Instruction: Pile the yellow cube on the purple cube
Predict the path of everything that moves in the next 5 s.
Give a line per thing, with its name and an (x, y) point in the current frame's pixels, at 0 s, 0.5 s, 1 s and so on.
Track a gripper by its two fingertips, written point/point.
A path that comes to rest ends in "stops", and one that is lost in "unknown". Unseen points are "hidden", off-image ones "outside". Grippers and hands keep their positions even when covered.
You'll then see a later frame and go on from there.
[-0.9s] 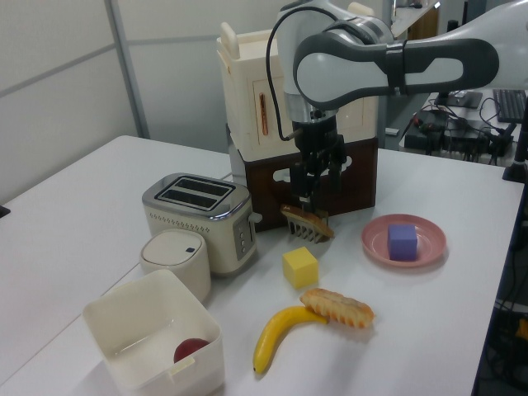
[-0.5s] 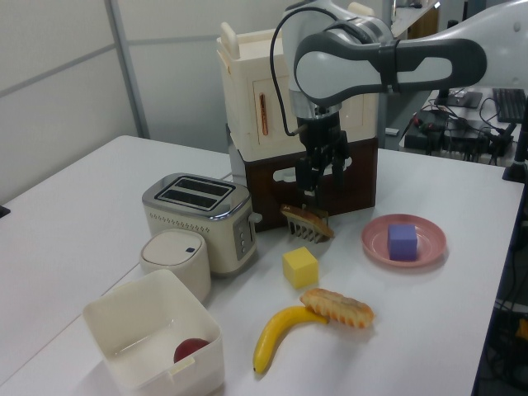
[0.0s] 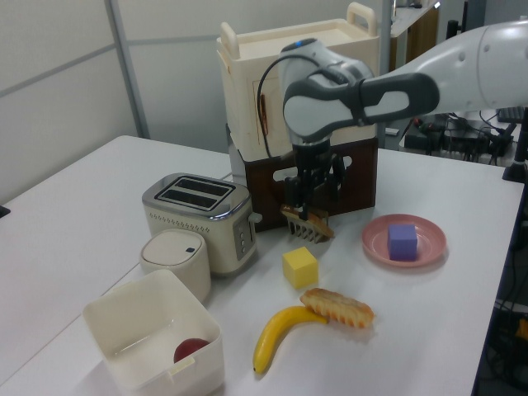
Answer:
yellow cube: (300, 267) (298, 267) (295, 267) (292, 271) (311, 245) (358, 211) (383, 212) (399, 205) (427, 227) stops
gripper: (334, 201)/(306, 219) (327, 241)/(298, 259) (315, 256)/(286, 274) (306, 269)/(278, 287) (307, 255)/(289, 268) (368, 213)/(357, 225) (393, 219)/(385, 231) (408, 211)/(402, 221) (413, 204)/(404, 220) (412, 201)/(403, 218) (412, 198)/(405, 214)

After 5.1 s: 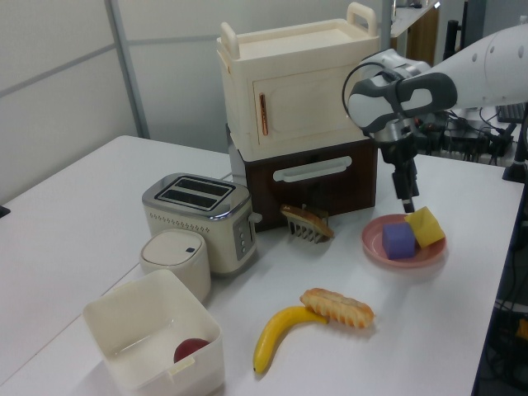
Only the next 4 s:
yellow cube: (425, 227) (425, 227) (426, 224) (430, 211) (425, 203) (406, 202) (397, 215) (399, 219) (399, 219)
gripper: (416, 196)/(413, 212) (429, 200)/(439, 213) (426, 211)/(441, 226) (430, 217)/(440, 228) (441, 191)/(451, 201) (417, 200)/(423, 210) (406, 214)/(412, 224) (403, 209)/(412, 227) (392, 189)/(398, 207)

